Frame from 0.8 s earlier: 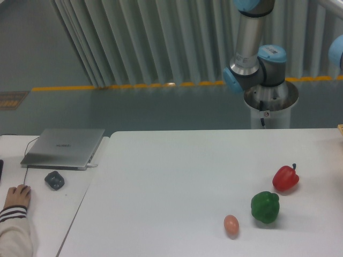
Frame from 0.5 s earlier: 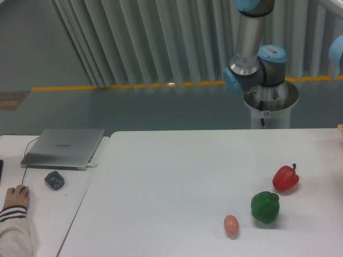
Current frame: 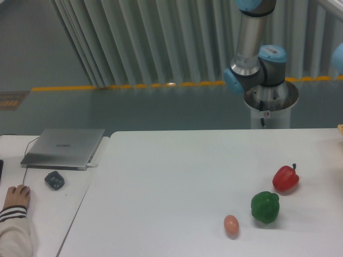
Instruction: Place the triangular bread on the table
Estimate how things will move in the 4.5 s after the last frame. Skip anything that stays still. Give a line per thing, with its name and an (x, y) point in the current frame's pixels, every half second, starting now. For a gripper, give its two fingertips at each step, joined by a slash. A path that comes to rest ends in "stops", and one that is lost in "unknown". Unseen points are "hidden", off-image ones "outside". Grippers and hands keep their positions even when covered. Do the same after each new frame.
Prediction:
triangular bread: hidden hidden hidden hidden hidden (342, 172) (328, 186) (307, 203) (302, 207) (301, 207)
gripper: outside outside outside outside outside outside (338, 188)/(337, 186) outside/(321, 176) outside/(325, 166) outside

